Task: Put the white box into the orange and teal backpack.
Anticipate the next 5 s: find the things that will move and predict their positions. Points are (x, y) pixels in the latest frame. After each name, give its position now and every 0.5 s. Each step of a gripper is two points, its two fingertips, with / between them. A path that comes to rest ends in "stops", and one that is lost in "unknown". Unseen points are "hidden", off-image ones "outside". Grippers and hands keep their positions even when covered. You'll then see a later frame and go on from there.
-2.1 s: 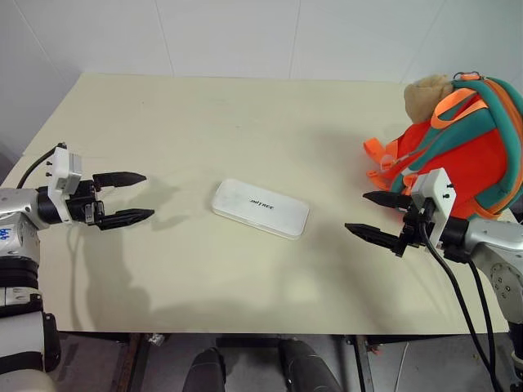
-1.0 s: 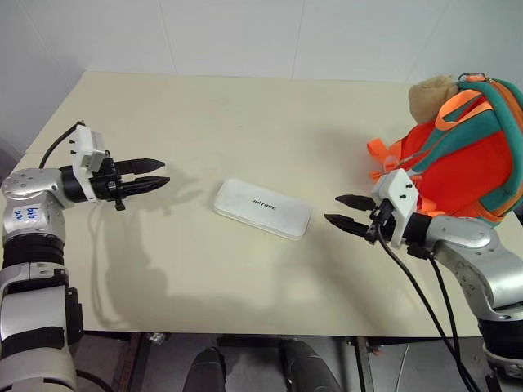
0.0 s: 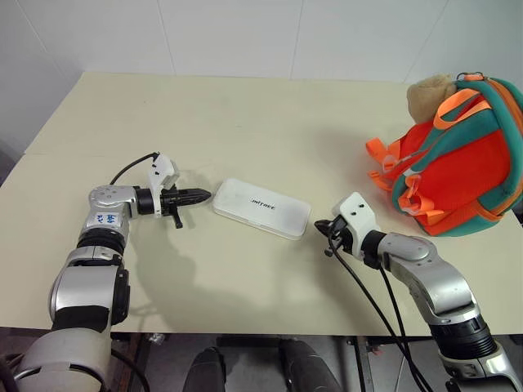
white box: (261, 209) (262, 210) (263, 218) (266, 235) (273, 244) (273, 244) (273, 244) (273, 244) (273, 244) (274, 244) (278, 242)
left gripper: (211, 194)/(212, 195) (215, 197)/(215, 199) (215, 209)/(215, 210) (214, 233)/(214, 235) (220, 248)/(220, 251) (212, 237)/(213, 239) (195, 192)/(205, 207) (192, 200)/(206, 210) (207, 238)/(214, 232) (221, 242)/(227, 233) (229, 239)/(238, 231)
right gripper: (315, 222)/(314, 225) (308, 220)/(308, 223) (311, 226)/(311, 229) (318, 238)/(318, 240) (324, 241)/(324, 243) (345, 247)/(345, 250) (356, 227)/(343, 253) (348, 215)/(331, 243) (341, 214)/(325, 243) stops

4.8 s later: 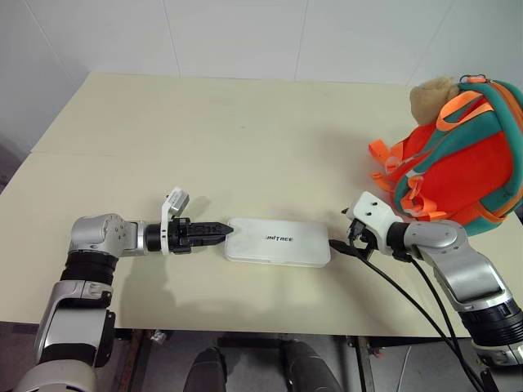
white box: (278, 242) (278, 242) (271, 238) (270, 226) (264, 185) (266, 185) (267, 185) (262, 185) (236, 172) (219, 162) (206, 154)
orange and teal backpack: (459, 158) (459, 158) (459, 158) (459, 158) (463, 158) (458, 154) (454, 150) (450, 148) (436, 147) (402, 157) (368, 181)
tan plush zipper charm: (429, 99) (429, 99) (429, 99) (429, 99) (436, 100) (427, 97) (419, 94) (413, 91) (382, 104) (332, 124) (307, 174)
left gripper: (226, 238)/(235, 229) (233, 240)/(243, 234) (241, 234)/(251, 229) (239, 226)/(245, 220) (226, 191)/(232, 184) (228, 191)/(234, 184) (230, 191)/(236, 184) (226, 192)/(232, 185) (205, 179)/(210, 172) (190, 168)/(194, 161) (177, 160)/(181, 153)
right gripper: (341, 212)/(328, 242) (342, 212)/(328, 241) (336, 208)/(323, 238) (342, 202)/(324, 231) (403, 160)/(363, 171) (412, 145)/(374, 151) (422, 129)/(386, 131) (402, 127)/(390, 127) (366, 136)/(360, 138) (328, 156)/(323, 161) (332, 220)/(329, 226)

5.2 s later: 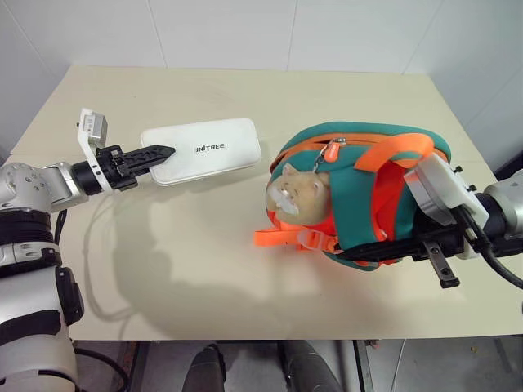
white box: (201, 151) (195, 150) (190, 146) (214, 149) (239, 159) (267, 169) (320, 176) hidden hidden hidden hidden
orange and teal backpack: (355, 191) (354, 189) (353, 185) (354, 184) (353, 181) (349, 179) (353, 181) (353, 182) (350, 180) (348, 180) (346, 180)
tan plush zipper charm: (299, 197) (302, 197) (300, 194) (301, 189) (304, 189) (299, 194) (296, 189) (294, 187) (294, 184) (292, 180) (285, 176)
left gripper: (172, 158)/(176, 150) (163, 159)/(167, 153) (154, 157)/(159, 153) (172, 152)/(178, 156) (198, 150)/(201, 165) (235, 157)/(235, 175) (298, 166)/(299, 184) (307, 160)/(310, 183) (290, 145)/(297, 176) (276, 135)/(285, 173) (270, 147)/(279, 191)
right gripper: (338, 249)/(336, 256) (344, 246)/(342, 253) (341, 240)/(339, 246) (338, 232)/(336, 238) (335, 225)/(333, 231) (332, 224)/(330, 230) (328, 224)/(326, 231) (326, 225)/(324, 231) (325, 222)/(323, 228) (323, 219)/(321, 226) (313, 217)/(311, 223)

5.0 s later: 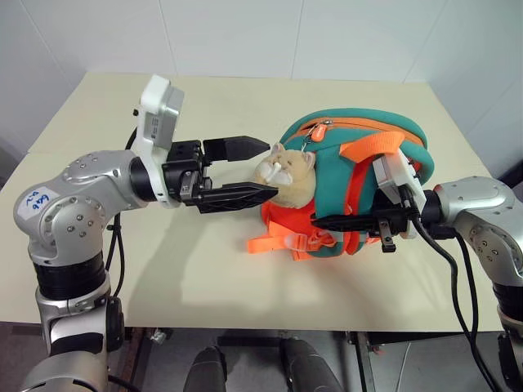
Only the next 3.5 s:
orange and teal backpack: (346, 180) (345, 175) (347, 177) (347, 178) (346, 180) (342, 177) (341, 177) (345, 192)
tan plush zipper charm: (285, 176) (289, 168) (289, 172) (281, 171) (253, 158) (222, 186) (229, 211) (232, 189)
left gripper: (270, 147)/(279, 191) (268, 150)/(286, 186) (286, 149)/(308, 183) (281, 155)/(292, 175) (251, 140)/(259, 158) (219, 170)/(226, 188) (230, 197)/(232, 214) (234, 173)/(237, 194)
right gripper: (313, 217)/(311, 223) (314, 202)/(312, 207) (313, 203)/(310, 208) (318, 200)/(314, 205) (325, 201)/(321, 207) (334, 192)/(330, 197) (335, 194)/(332, 198) (342, 230)/(339, 235)

